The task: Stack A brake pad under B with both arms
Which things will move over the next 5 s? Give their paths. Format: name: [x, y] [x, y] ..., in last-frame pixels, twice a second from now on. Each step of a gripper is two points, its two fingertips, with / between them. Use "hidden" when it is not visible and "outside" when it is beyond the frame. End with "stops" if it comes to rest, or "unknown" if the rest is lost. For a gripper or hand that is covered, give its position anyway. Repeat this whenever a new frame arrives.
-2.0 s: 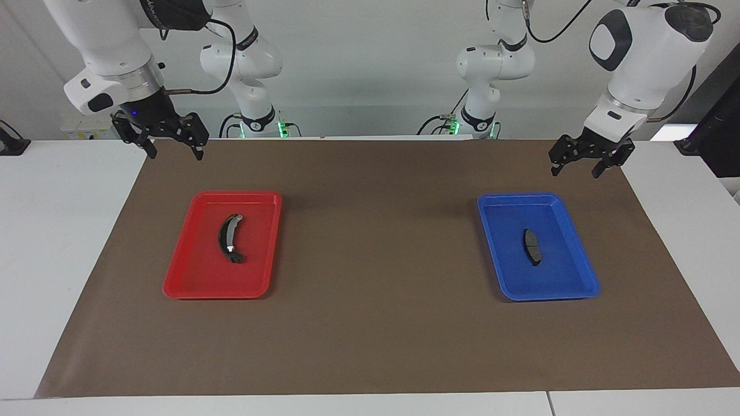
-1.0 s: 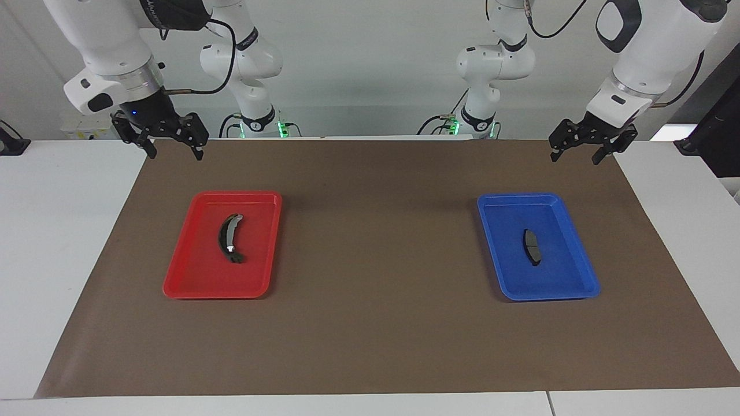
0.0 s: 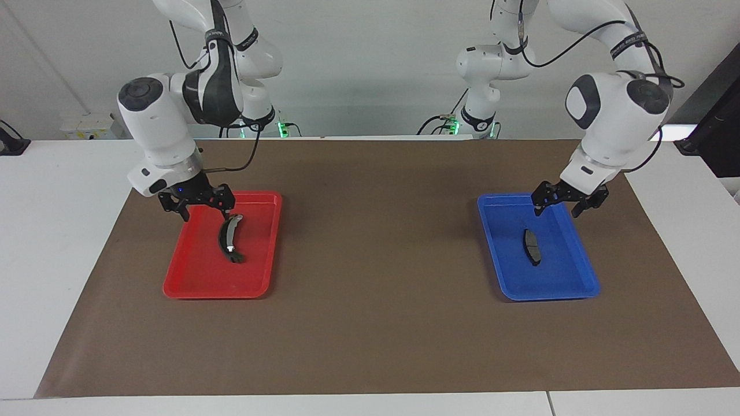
curved brake shoe with grey rib: [231, 238] [231, 238] [231, 238] [231, 238] [231, 238] [225, 236] [225, 236] [235, 236] [238, 236] [277, 231] [338, 235]
flat dark brake pad: [532, 246] [532, 246] [532, 246] [531, 247] [538, 246] [502, 239] [444, 237] [412, 242] [407, 246] stops
robot's left gripper: [539, 214]/[573, 215] [520, 242]/[551, 242] [515, 248]/[544, 248] [523, 249]/[537, 249] [531, 249]/[544, 249] [505, 242]/[519, 244] [437, 233]/[451, 236] [404, 242]/[417, 242] [398, 248]/[419, 248] [459, 244]/[492, 245] [534, 214]/[571, 218]
robot's right gripper: [190, 221]/[226, 219] [201, 235]/[234, 233] [209, 244]/[240, 241] [216, 245]/[237, 243] [220, 245]/[234, 244] [212, 243]/[227, 241] [208, 240]/[224, 238] [224, 240]/[239, 238] [223, 240]/[239, 238] [267, 236]/[282, 233] [350, 237]/[365, 237]

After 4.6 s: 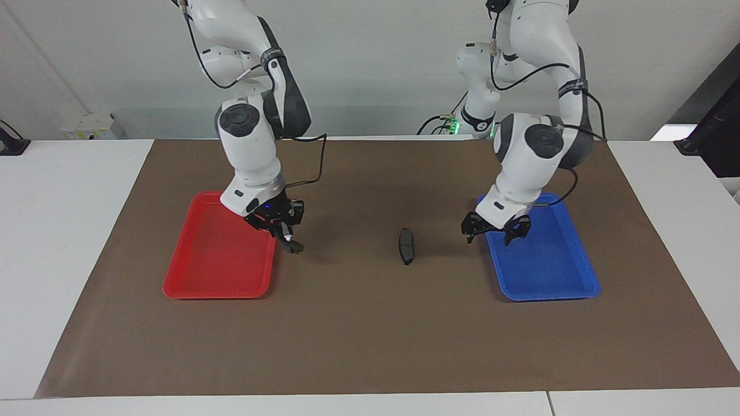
curved brake shoe with grey rib: [287, 230] [347, 236] [391, 241] [404, 242] stops
robot's left gripper: [473, 240]/[506, 242] [540, 207]/[578, 212] [556, 161]/[595, 166] [568, 153]/[607, 158] stops
robot's right gripper: [277, 234]/[293, 232] [358, 239]/[373, 239] [381, 245]/[394, 245] [390, 248]/[404, 248] [393, 248]/[407, 248] [390, 249]/[414, 248] [370, 249]/[403, 251] [281, 240]/[316, 248] [191, 205]/[231, 212] [156, 172]/[195, 178] [149, 135]/[191, 140]

